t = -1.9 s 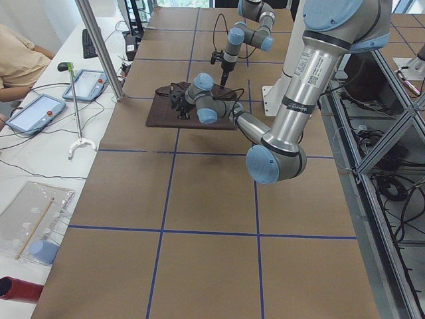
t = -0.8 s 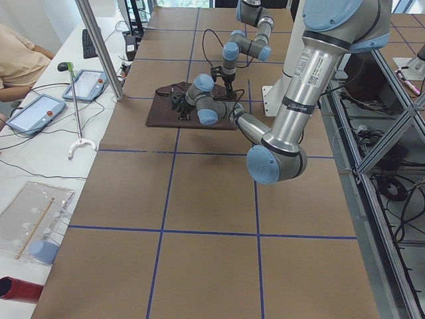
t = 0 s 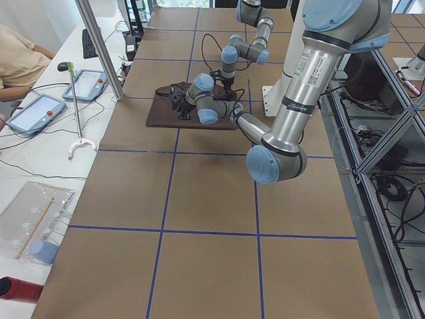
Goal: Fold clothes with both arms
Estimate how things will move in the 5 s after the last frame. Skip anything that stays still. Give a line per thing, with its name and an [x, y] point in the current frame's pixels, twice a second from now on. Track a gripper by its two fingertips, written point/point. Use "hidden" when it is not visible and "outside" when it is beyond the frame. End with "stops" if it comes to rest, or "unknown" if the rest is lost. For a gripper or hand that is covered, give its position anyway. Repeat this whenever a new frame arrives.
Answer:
robot's left gripper: [180, 119]/[178, 112] [180, 118]/[178, 111] [181, 115]/[179, 109] [181, 114]/[180, 107] [181, 114]/[180, 107] [181, 114]/[180, 107] [181, 114]/[180, 107] [181, 114]/[180, 107] [191, 110]/[189, 103] [226, 107]/[223, 101] [237, 121]/[233, 114]
robot's right gripper: [228, 101]/[226, 90] [229, 96]/[227, 85] [232, 80]/[228, 70] [229, 85]/[230, 75] [228, 93]/[234, 87] [230, 94]/[236, 91] [231, 94]/[235, 92] [232, 93]/[232, 93] [233, 87]/[233, 87] [234, 84]/[234, 84] [234, 84]/[234, 84]

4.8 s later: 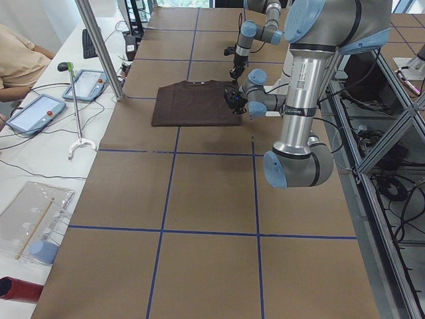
dark brown shirt: [197, 104] [197, 104] [197, 104] [197, 104] [200, 102] [203, 100] [205, 98] [203, 98] [200, 98] [198, 99] [196, 99]
robot's left gripper: [236, 117]/[232, 111] [239, 124]/[234, 117] [239, 126]/[235, 120] [239, 126]/[235, 121] [238, 120]/[237, 119] [239, 111]/[239, 111] [245, 93]/[245, 93] [231, 88]/[231, 88] [217, 91]/[217, 91] [200, 93]/[200, 93] [189, 104]/[189, 103]
robot's right gripper: [234, 84]/[234, 84] [234, 84]/[234, 84] [234, 84]/[234, 84] [234, 84]/[234, 84] [234, 84]/[234, 84] [237, 82]/[237, 82] [241, 68]/[242, 68] [221, 66]/[221, 66] [208, 67]/[208, 67] [201, 69]/[201, 69] [193, 75]/[194, 74]

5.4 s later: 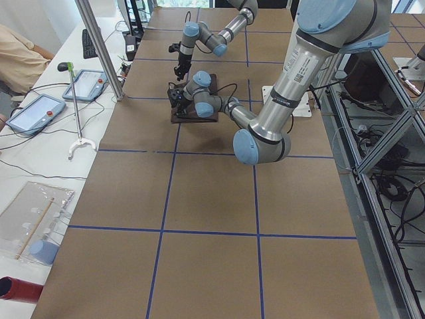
robot's left gripper: [175, 113]/[173, 109] [169, 116]/[165, 102] [169, 119]/[169, 103] [148, 149]/[157, 133] [132, 186]/[146, 168] [157, 197]/[167, 176] [167, 203]/[176, 182] [170, 209]/[178, 187] [167, 208]/[176, 187] [162, 205]/[172, 183] [166, 217]/[174, 195]
robot's right gripper: [179, 80]/[182, 79] [168, 74]/[175, 69] [166, 50]/[173, 46] [169, 14]/[173, 10] outside outside outside outside [194, 1]/outside [199, 2]/outside [201, 4]/outside

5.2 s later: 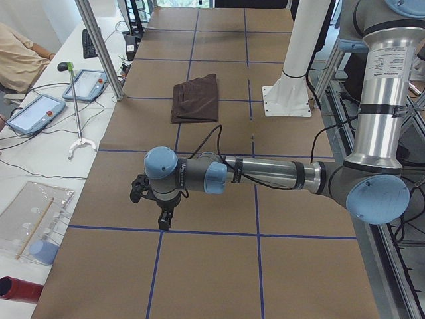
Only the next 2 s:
robot's left gripper: [168, 226]/[175, 202] [170, 222]/[177, 198] [170, 220]/[176, 197] [167, 217]/[174, 194] [164, 214]/[172, 191]

